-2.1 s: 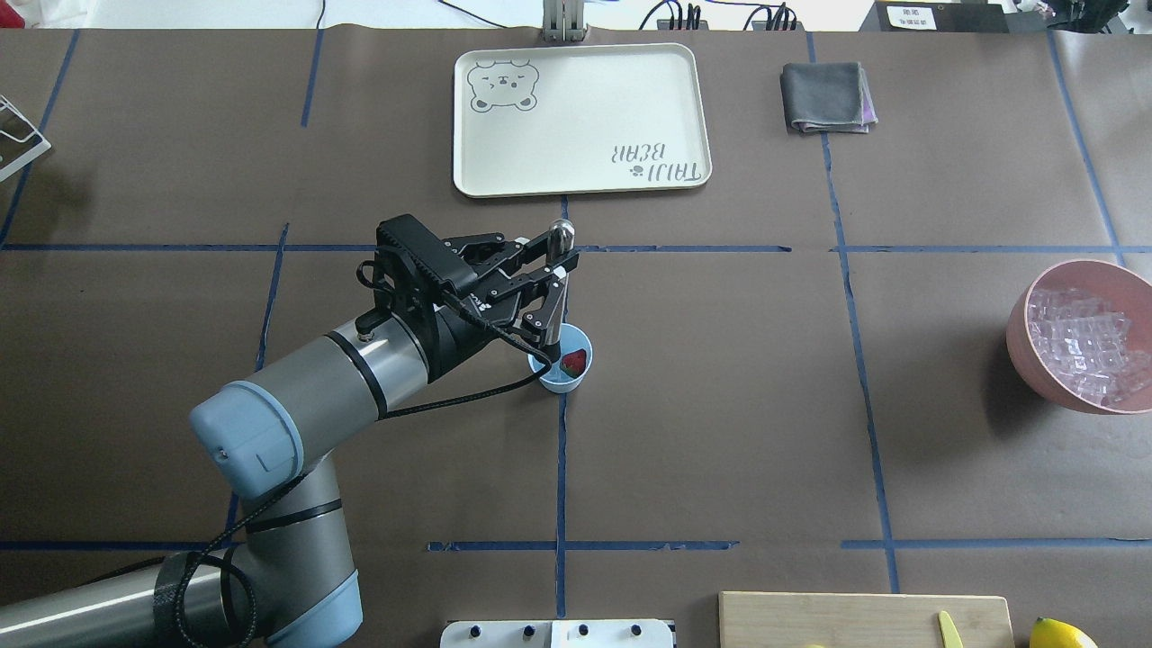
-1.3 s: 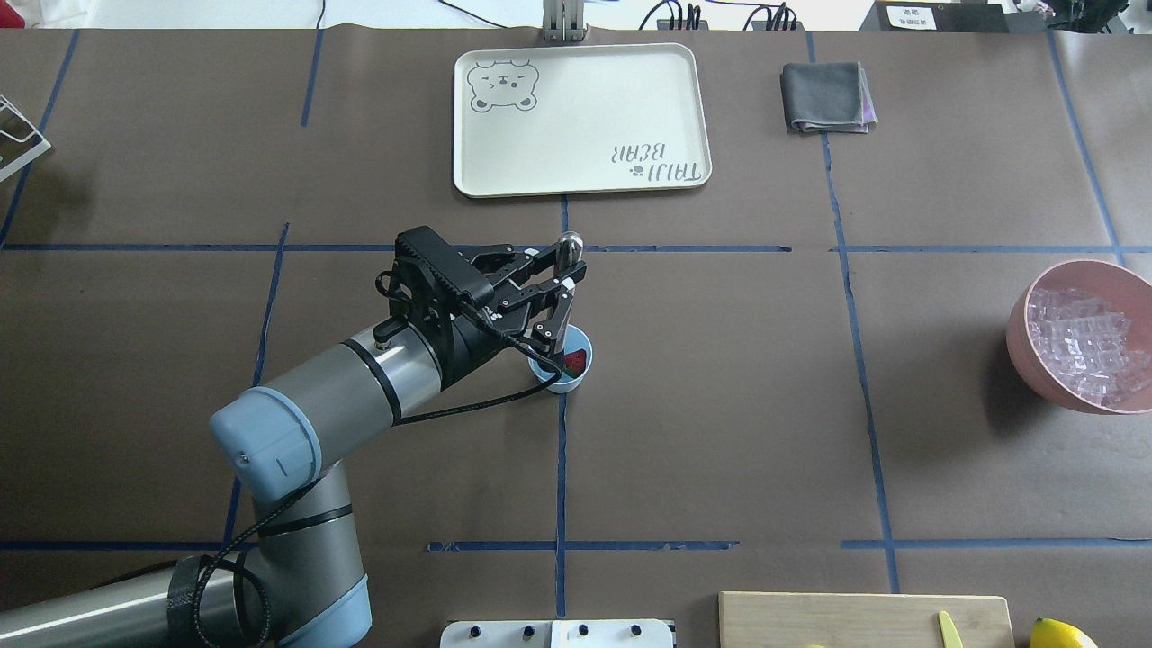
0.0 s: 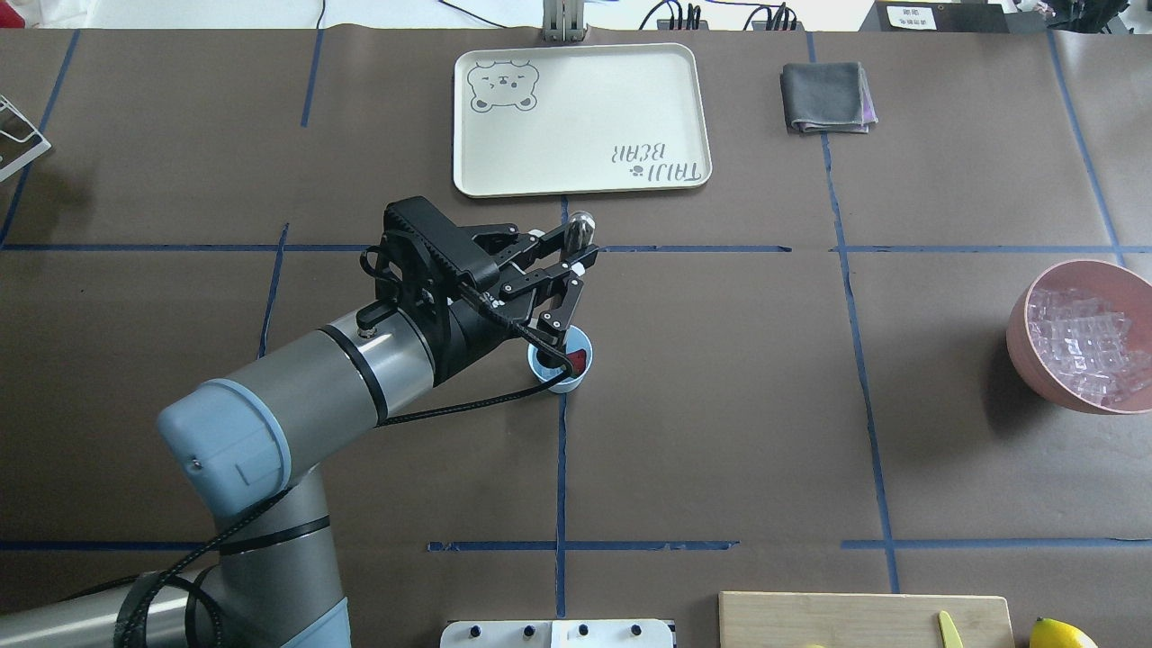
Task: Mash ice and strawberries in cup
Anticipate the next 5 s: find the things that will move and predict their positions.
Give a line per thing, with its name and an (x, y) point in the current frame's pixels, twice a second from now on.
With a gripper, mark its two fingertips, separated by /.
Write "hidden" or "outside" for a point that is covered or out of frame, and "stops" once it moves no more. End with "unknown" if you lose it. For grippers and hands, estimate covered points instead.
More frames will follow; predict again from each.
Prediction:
steel muddler with black tip: (567, 293) (512, 278) (365, 300) (202, 347) (97, 370) (46, 342) (0, 318) (0, 325) (0, 332) (1, 338) (2, 344)
robot's left gripper: (570, 232)/(591, 249) (524, 210)/(547, 226) (388, 219)/(410, 228) (186, 291)/(207, 294) (63, 319)/(88, 321) (13, 296)/(37, 298) outside/(19, 297) outside/(17, 303) outside/(21, 307) stops

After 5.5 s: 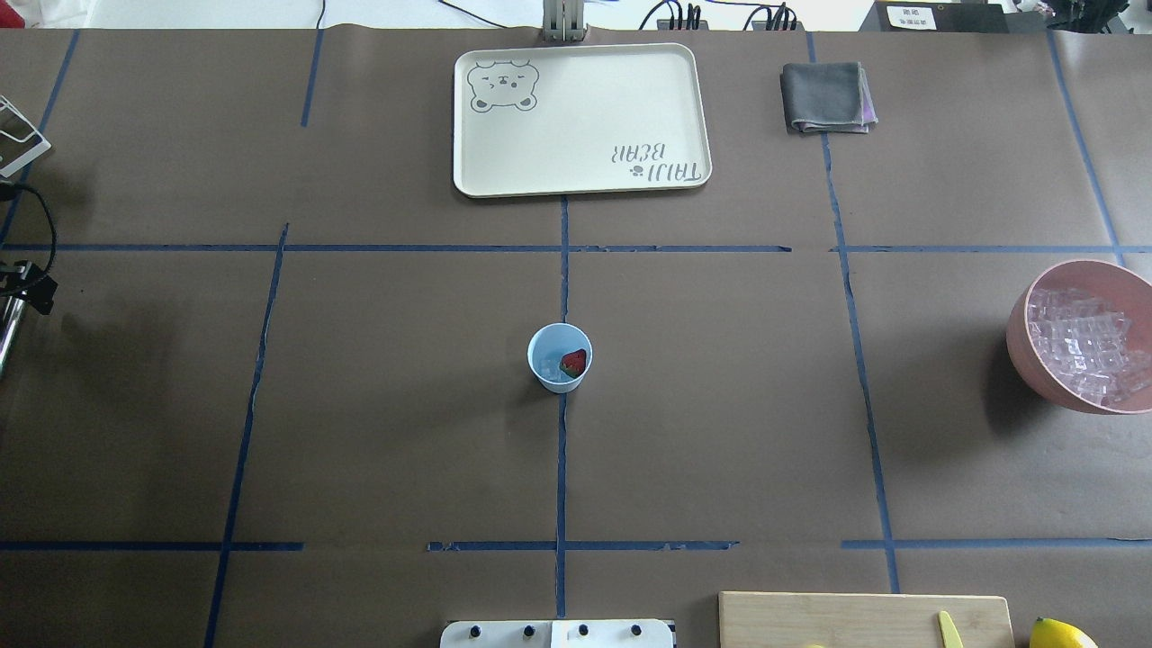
robot's left gripper: outside/(46, 310) outside/(65, 287) outside outside outside outside outside outside outside outside outside

